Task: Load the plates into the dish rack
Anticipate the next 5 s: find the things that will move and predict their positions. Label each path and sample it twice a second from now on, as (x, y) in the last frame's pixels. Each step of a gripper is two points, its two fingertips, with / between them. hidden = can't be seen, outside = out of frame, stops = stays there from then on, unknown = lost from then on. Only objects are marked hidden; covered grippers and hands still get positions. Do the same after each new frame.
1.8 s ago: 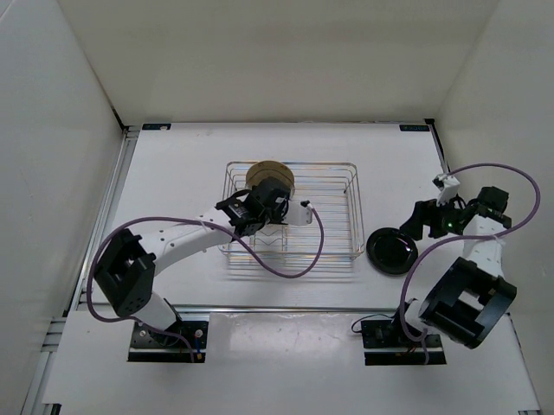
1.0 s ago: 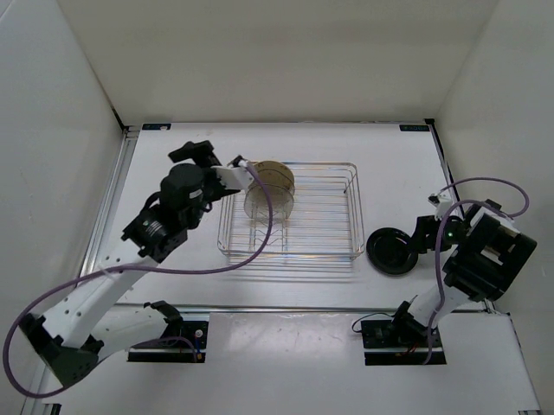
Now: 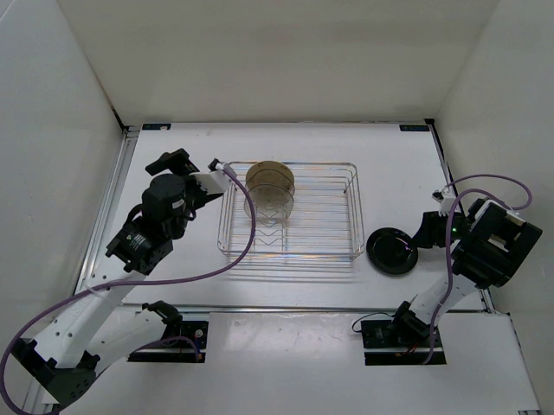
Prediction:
black plate: (392, 251) (392, 251) (386, 254) (385, 257) (422, 200) (406, 138) (346, 149) (288, 167) (282, 178) (275, 182) (272, 179)
robot's left gripper: (168, 153)/(192, 178) (167, 153)/(192, 178) (166, 153)/(191, 178) (165, 153)/(190, 178) (164, 153)/(189, 177) (158, 155)/(184, 178) (155, 159)/(182, 182) (151, 162)/(178, 184) (121, 174)/(155, 191) (109, 183)/(146, 195) (107, 184)/(144, 196)
robot's right gripper: (409, 244)/(421, 242) (401, 245)/(412, 242) (404, 247)/(406, 246) (403, 248)/(403, 248) (445, 189)/(445, 189) (419, 120)/(419, 120) (352, 112)/(352, 112) (301, 146)/(301, 146) (293, 160)/(293, 160) (280, 168)/(280, 168) (284, 163)/(284, 163)

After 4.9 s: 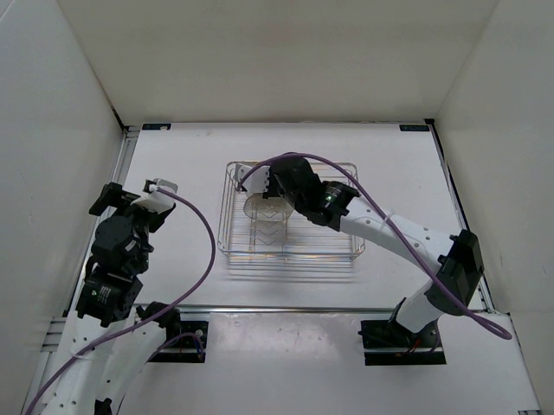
black plate: (272, 182) (271, 172) (270, 179) (271, 198) (271, 201) (269, 208) (267, 211) (265, 215) (264, 216) stops
robot's left gripper: (108, 184)/(145, 196) (107, 185)/(144, 197) (111, 188)/(146, 201) (109, 191)/(145, 203) (107, 192)/(143, 203) (106, 193)/(142, 204) (102, 196)/(139, 206) stops
robot's right gripper: (282, 166)/(282, 166) (289, 144)/(289, 144) (270, 166)/(270, 166) (279, 181)/(279, 181) (277, 187)/(277, 187) (273, 194)/(273, 194) (266, 199)/(266, 199) (264, 208)/(264, 208) (262, 209)/(262, 209) (263, 215)/(263, 212) (264, 223)/(264, 210)

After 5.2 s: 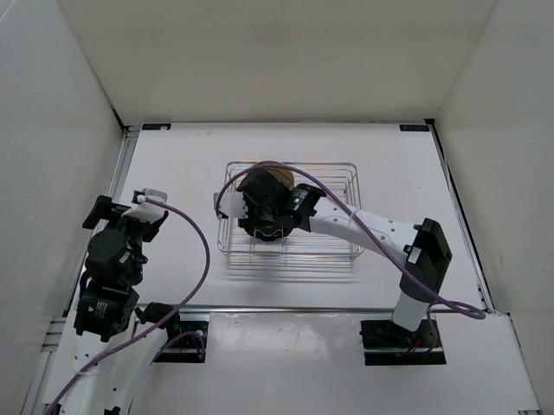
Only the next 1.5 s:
robot's left gripper: (101, 196)/(139, 206) (103, 190)/(143, 200) (155, 186)/(187, 201) (173, 203)/(201, 214)
robot's right gripper: (261, 212)/(261, 195) (288, 147)/(297, 115) (402, 119)/(439, 107) (401, 174)/(433, 177)

